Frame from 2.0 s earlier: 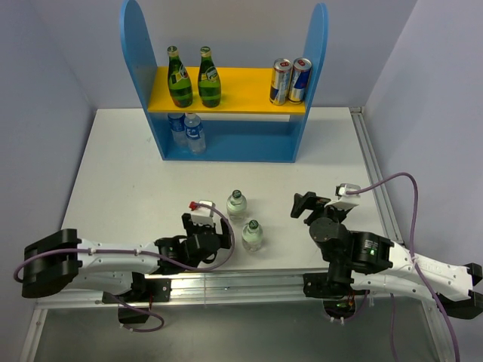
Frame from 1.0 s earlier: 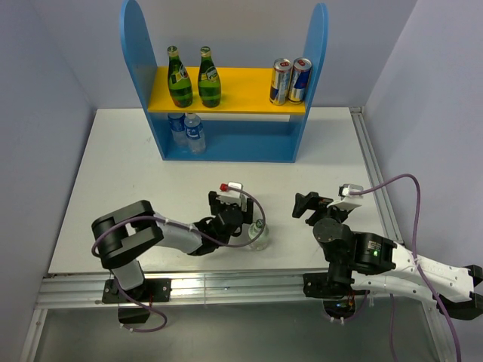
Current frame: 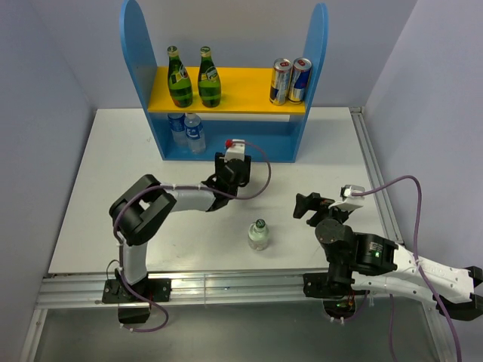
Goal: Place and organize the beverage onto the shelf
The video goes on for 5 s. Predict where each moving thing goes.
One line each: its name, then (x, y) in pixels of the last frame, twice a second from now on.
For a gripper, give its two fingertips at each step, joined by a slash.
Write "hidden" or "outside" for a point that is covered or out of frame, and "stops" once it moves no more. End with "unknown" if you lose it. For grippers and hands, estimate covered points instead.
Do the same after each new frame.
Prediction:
robot's left gripper: (226, 164)/(244, 166) (232, 148)/(249, 149) (231, 140)/(248, 140) (231, 137)/(253, 138) (228, 142)/(251, 143) (227, 159)/(249, 162) (213, 180)/(237, 184) (218, 220)/(241, 229) (237, 231)/(257, 245) (260, 225)/(280, 240) (264, 206)/(281, 214)

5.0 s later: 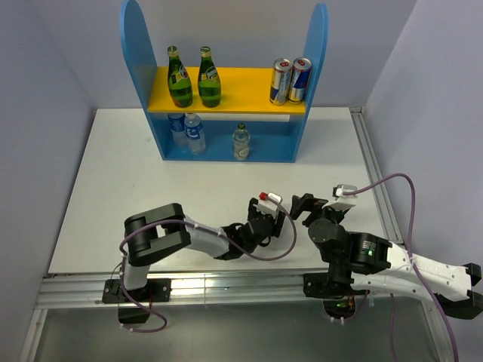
robot's left gripper: (265, 208)/(282, 216) (249, 171)/(266, 176) (249, 155)/(266, 159) (250, 152)/(266, 156) (252, 149)/(268, 153) (250, 144)/(266, 146) (251, 139)/(268, 141) (250, 142)/(269, 143) (249, 150)/(269, 151) (242, 158)/(262, 159) (232, 182)/(256, 186)

